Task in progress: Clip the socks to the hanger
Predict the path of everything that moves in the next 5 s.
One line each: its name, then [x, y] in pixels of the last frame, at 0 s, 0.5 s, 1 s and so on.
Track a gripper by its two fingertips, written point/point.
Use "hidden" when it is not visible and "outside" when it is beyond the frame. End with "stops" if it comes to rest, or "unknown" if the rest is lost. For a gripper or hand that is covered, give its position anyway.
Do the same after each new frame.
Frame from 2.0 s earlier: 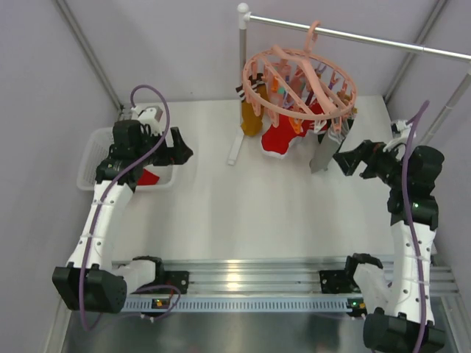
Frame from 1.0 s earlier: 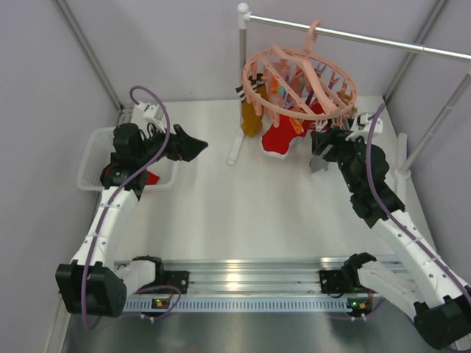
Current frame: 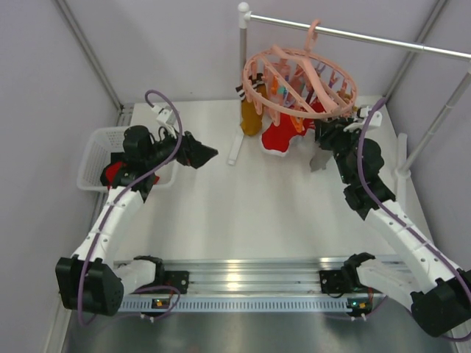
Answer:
red sock with white Santa detail: [116, 180] [120, 180] [120, 180] [120, 180] [120, 180] [120, 180] [121, 179] [124, 172] [141, 160] [148, 163] [148, 163]
robot's left gripper: [202, 143]/[217, 151] [249, 155]/[258, 174] [225, 135]/[239, 145] [130, 162]/[147, 159] [117, 179]/[135, 178] [110, 176]/[127, 174] [121, 185]/[130, 183] [134, 168]/[134, 168] [149, 149]/[152, 146] [144, 131]/[160, 130] [158, 138]/[162, 153]
robot's right gripper: [317, 118]/[324, 119] [313, 120]/[314, 120] [320, 119]/[320, 119] [317, 121]/[317, 121] stops

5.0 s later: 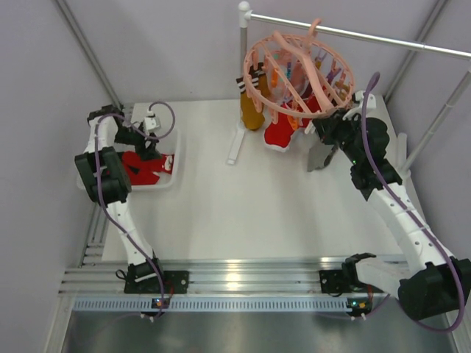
red sock with white Santa detail: [148, 163] [147, 159] [143, 162] [145, 162] [144, 162] [151, 154] [185, 149] [242, 160] [279, 164] [284, 158] [285, 150]
robot's left gripper: [160, 142]/[163, 157] [166, 159]/[167, 162] [149, 158]/[152, 167] [158, 152]/[157, 164] [162, 164]/[161, 168] [163, 148]/[163, 148] [192, 124]/[192, 124] [265, 145]/[265, 145] [292, 150]/[292, 150] [291, 134]/[291, 134] [293, 128]/[293, 128]
robot's right gripper: [316, 119]/[317, 119] [316, 119]/[317, 119] [316, 119]/[316, 119] [315, 118]/[315, 118] [315, 118]/[315, 118] [315, 117]/[315, 117] [313, 117]/[313, 118] [308, 117]/[308, 117] stops

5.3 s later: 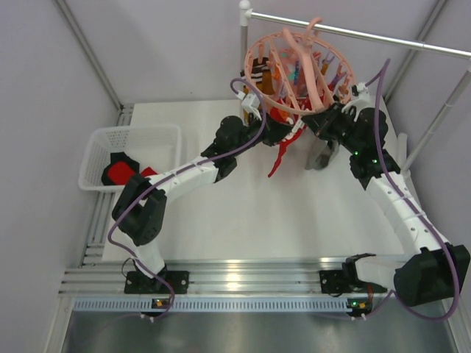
pink round clip hanger: [300, 71] [300, 73] [300, 73] [298, 75] [299, 79] stops
red sock with white Santa detail: [286, 146] [290, 155] [303, 148] [310, 148] [317, 146] [317, 149] [316, 155] [323, 154] [321, 158] [320, 155] [319, 153]
robot's left gripper: [294, 127]/[294, 127] [295, 126]/[299, 128] [281, 141]/[290, 148] [284, 130]/[295, 142] [298, 119]/[306, 131] [308, 126]/[311, 130] [309, 127]/[311, 130] [311, 130]/[313, 133] [312, 131]/[314, 134] [313, 132]/[315, 135] [310, 137]/[317, 149]
robot's right gripper: [304, 117]/[305, 117] [299, 117]/[308, 119] [306, 117]/[315, 119] [315, 117]/[327, 118] [323, 118]/[335, 118] [324, 120]/[334, 119] [321, 125]/[328, 124] [310, 135]/[320, 128] [302, 132]/[312, 124] [305, 126]/[311, 122] [310, 118]/[310, 118]

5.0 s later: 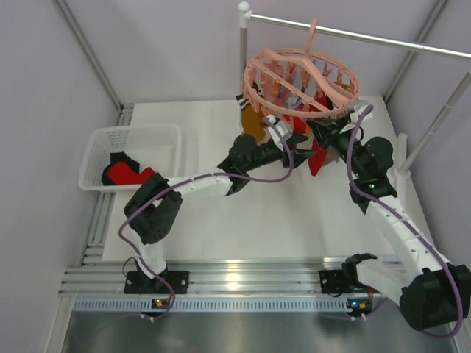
red sock: [135, 175] [135, 175] [135, 175] [135, 175] [136, 174] [139, 166] [146, 161] [152, 166] stops
robot's left gripper: [308, 138]/[315, 150] [190, 114]/[204, 122] [141, 157]/[151, 163] [144, 162]/[154, 169] [149, 167]/[149, 167] [150, 148]/[150, 148] [160, 139]/[160, 139] [174, 150]/[174, 150] [169, 150]/[173, 155] [167, 152]/[172, 158] [173, 162]/[173, 162]

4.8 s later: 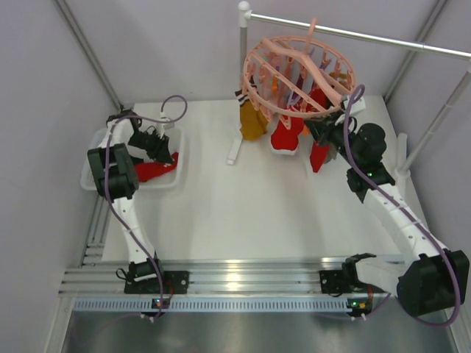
red sock: [152, 169] [153, 158] [172, 129] [242, 150] [276, 168] [284, 163] [288, 160] [286, 162] [289, 157] [294, 153] [302, 152]
robot's left gripper: [171, 160]/[173, 162] [163, 146]/[163, 146] [164, 112]/[164, 112] [248, 146]/[248, 146] [285, 158]/[285, 158] [291, 146]/[291, 146] [291, 151]/[291, 151] [290, 149]/[290, 149] [292, 145]/[292, 145] [295, 138]/[295, 138] [289, 139]/[297, 148]
robot's right gripper: [307, 119]/[307, 119] [307, 119]/[307, 119] [307, 119]/[307, 119] [306, 119]/[306, 119] [304, 120]/[304, 120] [303, 121]/[303, 121] [303, 121]/[303, 121] [303, 121]/[303, 121] [303, 121]/[303, 121] [298, 122]/[307, 121] [297, 124]/[307, 123]

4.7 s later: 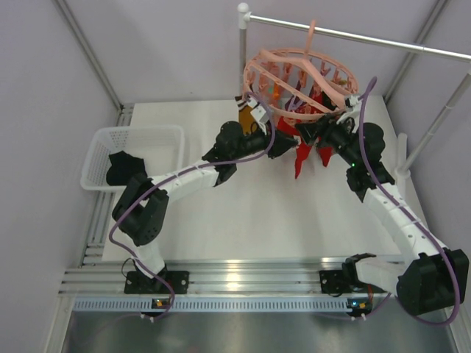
red sock: [302, 152] [301, 152] [311, 150] [310, 152] [311, 152] [314, 150] [316, 149] [314, 150] stops
robot's left gripper: [294, 138]/[298, 141] [280, 132]/[289, 141] [287, 124]/[294, 136] [297, 125]/[301, 135] [304, 131]/[306, 136] [302, 130]/[303, 132] [303, 132]/[305, 135] [305, 134]/[307, 138] [301, 133]/[306, 141] [296, 123]/[306, 137] [299, 124]/[304, 131]
robot's right gripper: [297, 124]/[307, 122] [297, 125]/[309, 124] [305, 122]/[316, 120] [308, 123]/[318, 121] [315, 125]/[323, 123] [314, 127]/[318, 125] [299, 127]/[308, 125] [302, 123]/[311, 122] [307, 119]/[308, 119] [303, 120]/[307, 120] [301, 121]/[307, 120]

